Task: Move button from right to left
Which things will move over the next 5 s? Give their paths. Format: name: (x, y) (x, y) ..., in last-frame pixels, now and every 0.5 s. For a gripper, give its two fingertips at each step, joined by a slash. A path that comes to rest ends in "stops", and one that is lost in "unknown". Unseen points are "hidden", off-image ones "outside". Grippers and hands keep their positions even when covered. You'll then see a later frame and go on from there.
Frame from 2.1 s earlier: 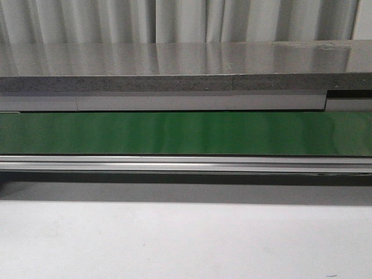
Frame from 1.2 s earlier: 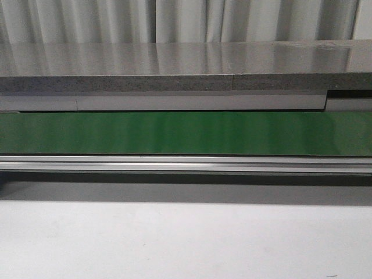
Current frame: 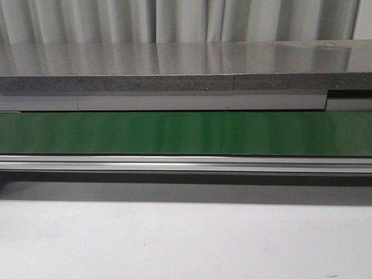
black push button with yellow cap: hidden hidden hidden hidden hidden hidden hidden hidden (371, 112) (359, 115) (344, 118)

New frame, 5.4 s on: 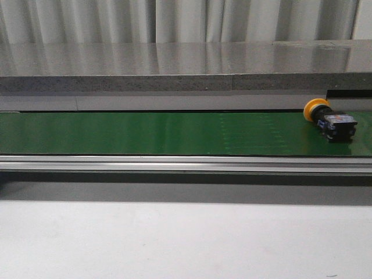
black push button with yellow cap: (331, 120) (305, 120) (280, 120) (254, 120) (228, 120) (203, 120) (179, 120) (155, 120) (131, 120) (119, 120) (76, 71)
black robot gripper: outside outside outside outside outside outside (0, 52)/(51, 38) (45, 85)/(102, 75) (90, 118)/(152, 113) (98, 134)/(134, 132) (56, 84)/(90, 83)

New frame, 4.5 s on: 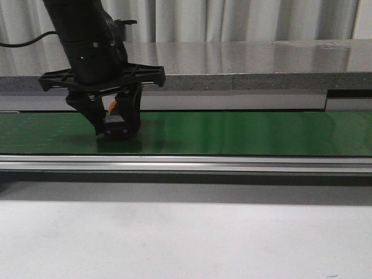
black push button with yellow cap: (119, 120) (76, 71) hidden hidden hidden hidden hidden hidden hidden hidden hidden
black robot gripper: (98, 134)/(134, 132) (56, 84)/(90, 83) outside outside outside outside outside outside outside outside outside

